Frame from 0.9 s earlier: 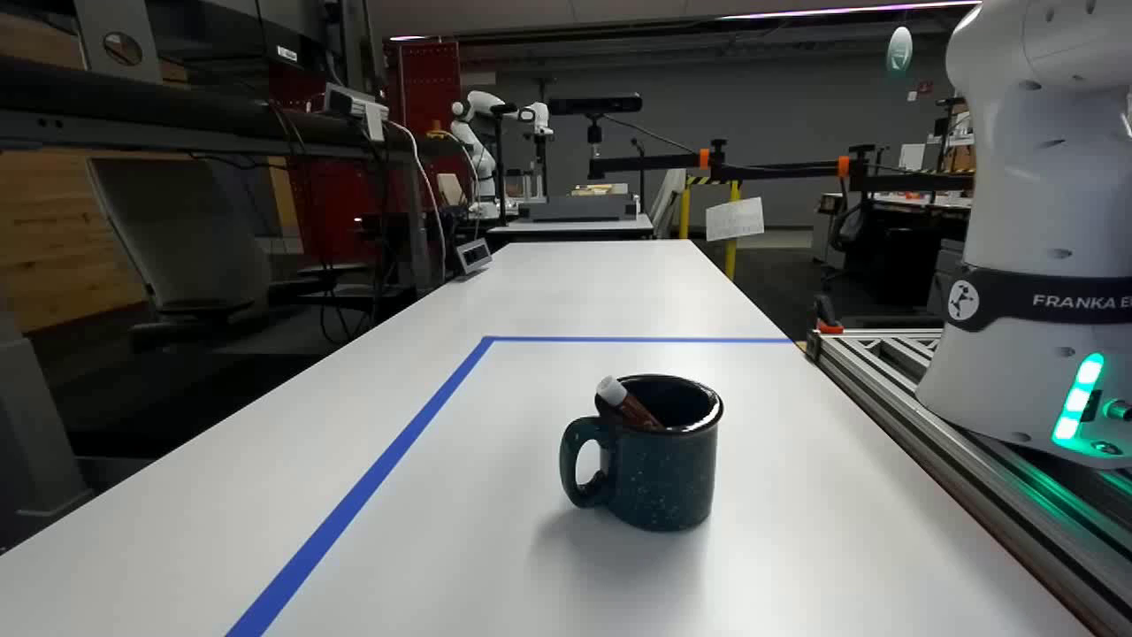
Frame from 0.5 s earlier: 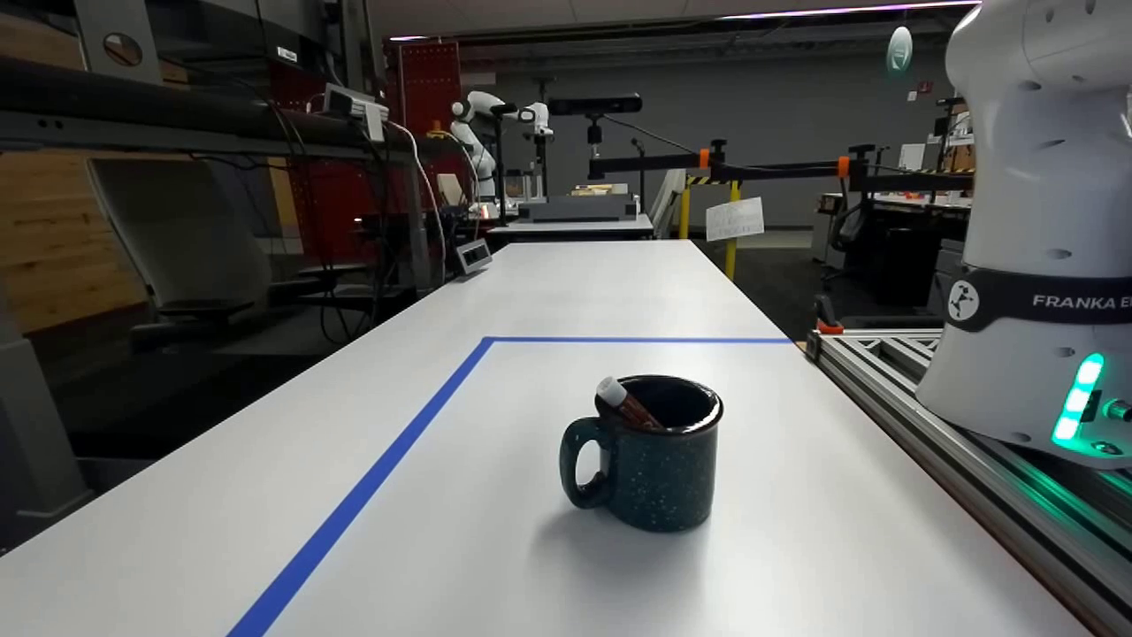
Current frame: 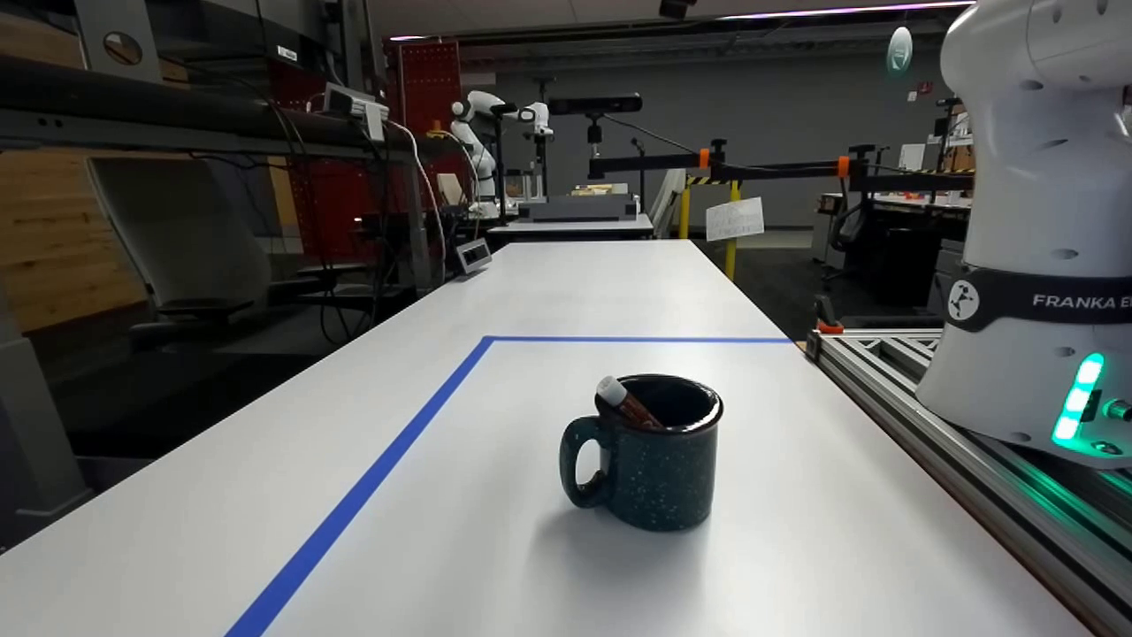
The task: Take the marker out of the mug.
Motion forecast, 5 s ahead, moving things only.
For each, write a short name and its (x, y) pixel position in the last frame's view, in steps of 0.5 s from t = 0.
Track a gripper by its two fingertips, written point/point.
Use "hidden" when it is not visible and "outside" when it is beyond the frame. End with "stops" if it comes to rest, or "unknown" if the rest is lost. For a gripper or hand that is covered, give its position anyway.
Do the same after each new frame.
gripper: (668, 21)/(676, 11) (630, 91)/(658, 79) (630, 166)/(654, 166) (629, 222)/(652, 232) (627, 254)/(652, 274) (643, 286)/(674, 312) (638, 313)/(666, 346) (620, 332)/(642, 374) (618, 362)/(629, 389) (615, 370)/(622, 387) (612, 371)/(619, 390)

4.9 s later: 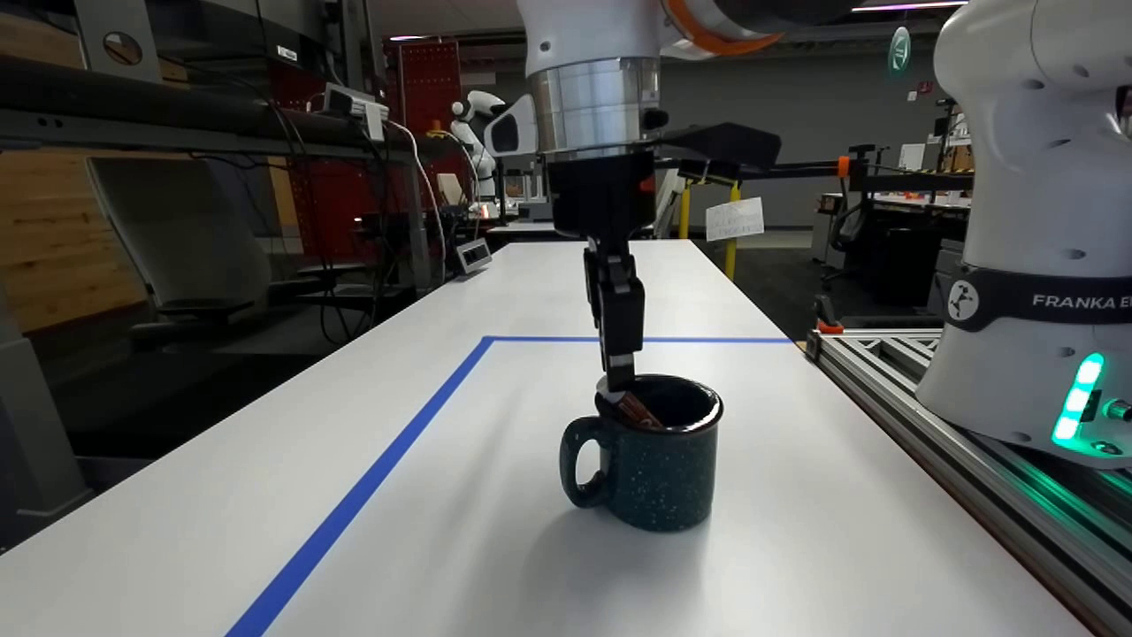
brown Expo marker: (649, 434) (655, 397) (661, 361) (673, 267) (704, 289) (716, 349) (698, 388) (687, 402) (681, 410) stops
gripper: (613, 369)/(620, 388) (609, 376)/(614, 387) (624, 316)/(631, 323) (645, 213)/(647, 214) (679, 234)/(678, 235) (685, 310)/(684, 314) (659, 356)/(658, 362) (631, 389)/(629, 400) (608, 363)/(597, 397) (576, 305)/(559, 339) (568, 274)/(551, 304)

